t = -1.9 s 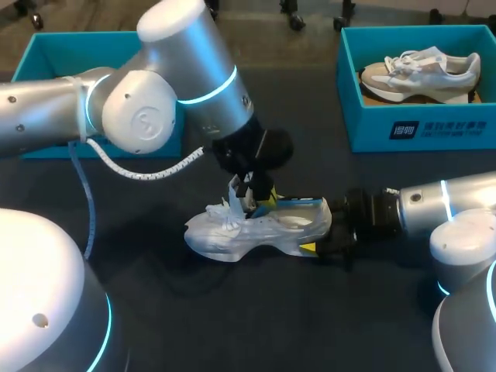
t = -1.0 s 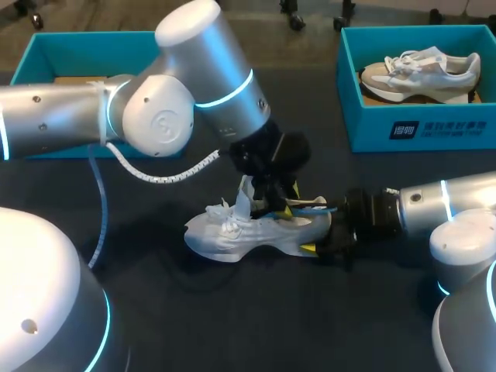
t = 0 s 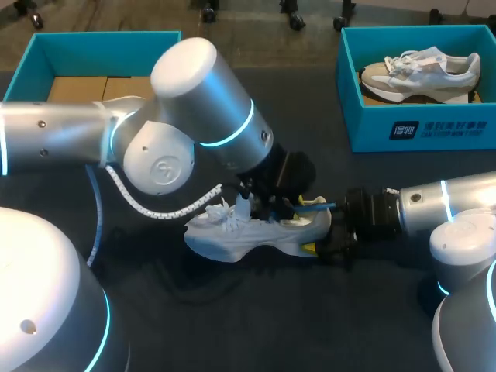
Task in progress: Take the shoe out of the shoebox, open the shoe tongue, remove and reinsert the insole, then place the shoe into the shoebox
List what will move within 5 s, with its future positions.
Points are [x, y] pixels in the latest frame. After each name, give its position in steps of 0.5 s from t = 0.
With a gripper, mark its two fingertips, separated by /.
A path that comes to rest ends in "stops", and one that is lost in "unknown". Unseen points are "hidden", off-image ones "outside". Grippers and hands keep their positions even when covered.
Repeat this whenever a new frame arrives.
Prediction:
blue and black insole: [276, 214] [280, 208] [295, 191] [325, 165] [350, 148] [352, 142] [350, 139] [347, 136] [337, 133] [334, 141] [325, 152]
robot's left gripper: [299, 208]/[296, 219] [302, 210]/[302, 211] [315, 185]/[314, 186] [345, 157]/[345, 158] [375, 137]/[375, 138] [379, 117]/[379, 118] [374, 111]/[374, 111] [364, 101]/[364, 101] [352, 92]/[352, 92] [353, 88]/[353, 87] [341, 102]/[342, 102]

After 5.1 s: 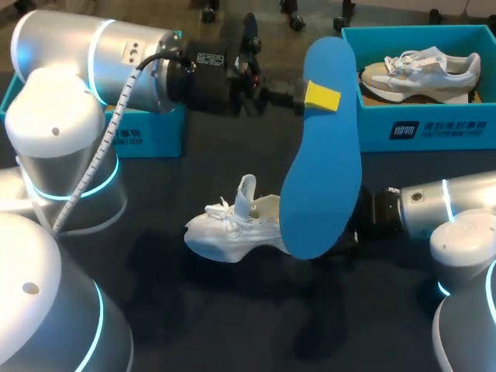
robot's right gripper: [302, 248]/[304, 216] [311, 247]/[316, 214] [319, 234]/[325, 201] [316, 222]/[325, 190] [320, 213]/[326, 181] [318, 214]/[322, 180] [308, 218]/[310, 183] [308, 219]/[311, 185] [310, 219]/[314, 185] [289, 212]/[291, 179] [280, 225]/[281, 195]

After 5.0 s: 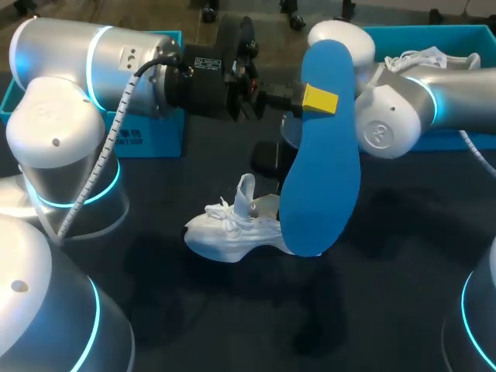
white sneaker: [258, 228] [258, 228] [256, 213] [253, 198] [255, 200] [269, 206] [277, 217] [279, 224] stops
robot's right gripper: [280, 225]/[281, 195] [279, 220]/[280, 211] [277, 215]/[277, 214] [280, 208]/[281, 208] [278, 212]/[279, 211] [287, 222]/[288, 222] [295, 233]/[296, 233] [298, 241]/[302, 241] [281, 230]/[312, 235] [290, 219]/[320, 227] [294, 193]/[319, 210]

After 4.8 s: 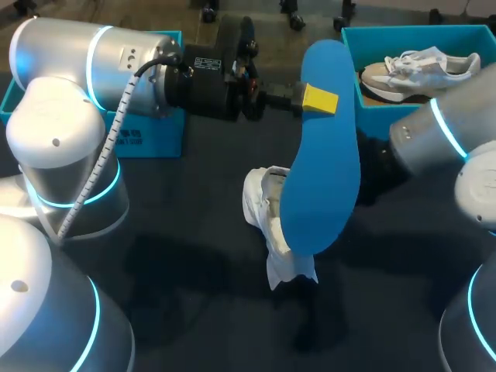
blue and black insole: [322, 154] [322, 154] [322, 154] [322, 152] [312, 142] [297, 130] [290, 116] [289, 121] [281, 140] [279, 154] [288, 160]
robot's left gripper: [337, 106]/[337, 105] [337, 106]/[337, 105] [337, 106]/[337, 105] [337, 106]/[337, 105] [328, 113]/[328, 113] [304, 123]/[304, 124] [295, 113]/[295, 114] [296, 119]/[296, 120] [279, 150]/[279, 150] [283, 165]/[283, 166] [290, 176]/[290, 176]
robot's right gripper: [289, 202]/[317, 215] [311, 179]/[328, 201] [348, 146]/[349, 175] [347, 125]/[344, 155] [346, 125]/[343, 155] [347, 125]/[344, 155] [346, 125]/[343, 155] [347, 125]/[344, 155] [347, 124]/[343, 154] [342, 126]/[340, 157] [325, 124]/[326, 158]

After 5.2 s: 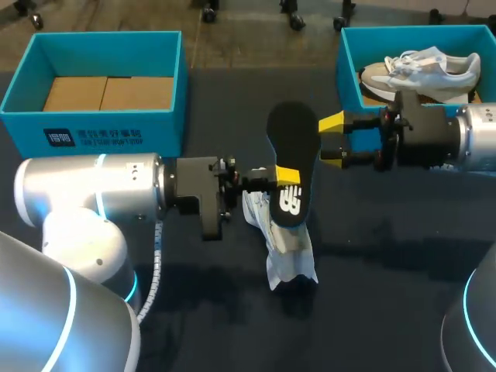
blue and black insole: [293, 162] [305, 159] [314, 157] [320, 162] [317, 171] [312, 175] [308, 179] [303, 183] [299, 187] [294, 190] [293, 188]
robot's left gripper: [298, 179]/[298, 180] [315, 181]/[315, 181] [321, 183]/[320, 186] [301, 165]/[288, 188] [292, 151]/[269, 182] [302, 141]/[268, 174] [307, 148]/[267, 176] [307, 143]/[260, 165] [310, 146]/[260, 160] [318, 136]/[266, 147] [326, 132]/[274, 143]
robot's right gripper: [320, 129]/[320, 155] [312, 140]/[313, 152] [314, 146]/[314, 147] [322, 152]/[322, 154] [318, 161]/[318, 162] [312, 165]/[312, 166] [305, 172]/[305, 173] [302, 173]/[302, 175] [300, 175]/[300, 177] [294, 180]/[295, 181] [291, 178]/[291, 180]

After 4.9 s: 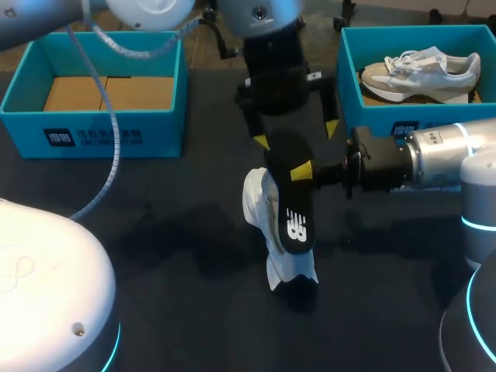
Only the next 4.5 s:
blue and black insole: [291, 189] [300, 184] [309, 178] [314, 173] [317, 169] [321, 166] [321, 165] [316, 169] [305, 172] [300, 173]
robot's left gripper: [325, 134]/[273, 145] [330, 124]/[278, 139] [323, 117]/[275, 137] [301, 122]/[260, 146] [286, 122]/[256, 151] [281, 119]/[265, 151] [276, 122]/[270, 154] [273, 130]/[268, 160] [290, 131]/[287, 158] [306, 138]/[304, 151]
robot's right gripper: [291, 178]/[291, 180] [298, 174]/[299, 175] [311, 167]/[311, 169] [316, 163]/[316, 165] [318, 159]/[318, 161] [321, 154]/[321, 156] [323, 155]/[323, 156] [317, 157]/[317, 158] [305, 159]/[305, 161] [299, 161]/[299, 163]

